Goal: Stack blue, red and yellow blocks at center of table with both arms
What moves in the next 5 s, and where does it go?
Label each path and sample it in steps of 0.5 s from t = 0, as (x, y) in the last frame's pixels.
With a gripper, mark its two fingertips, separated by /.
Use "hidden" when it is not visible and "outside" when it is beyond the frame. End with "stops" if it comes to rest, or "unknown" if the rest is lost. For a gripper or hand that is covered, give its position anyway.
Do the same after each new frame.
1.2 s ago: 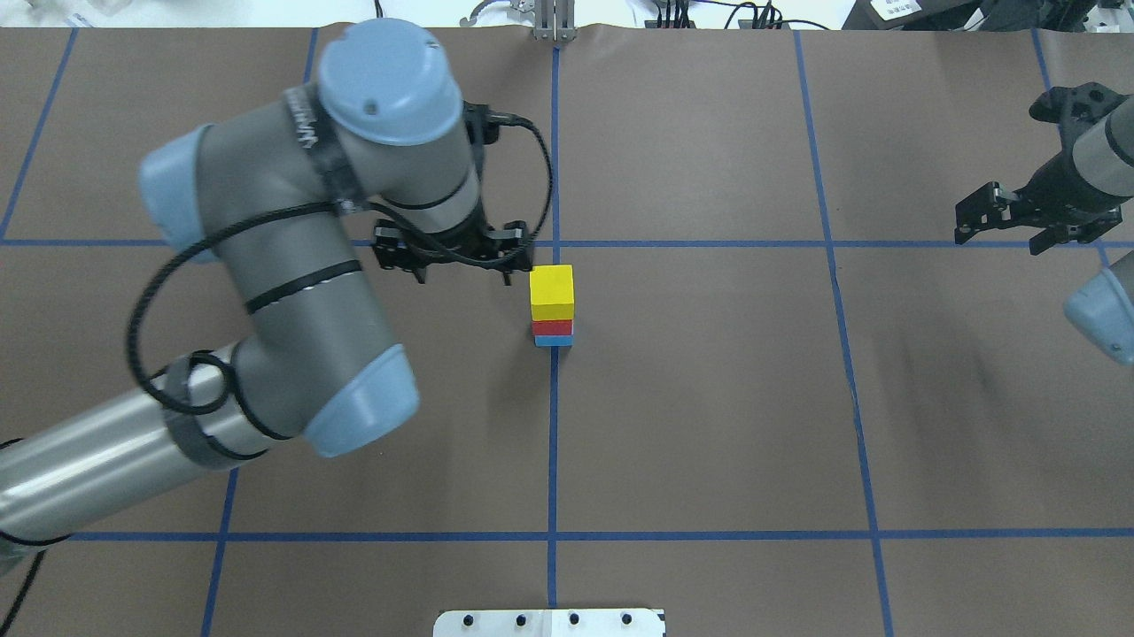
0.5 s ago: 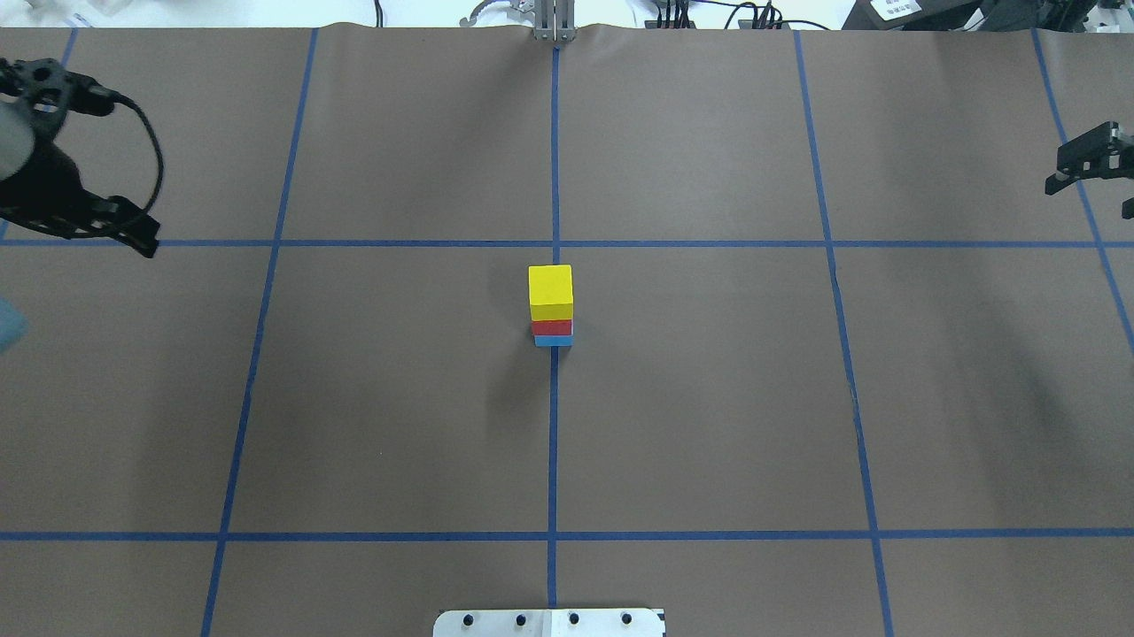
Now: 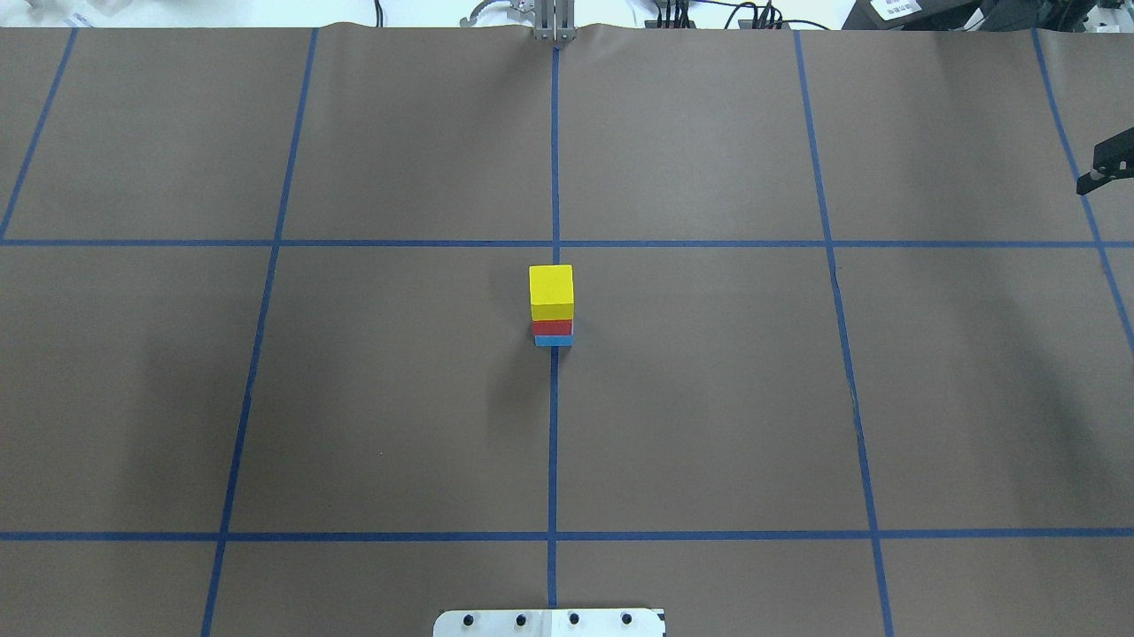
robot's right gripper: (1082, 188)/outside (1085, 194)/outside (1101, 208)/outside outside outside stops

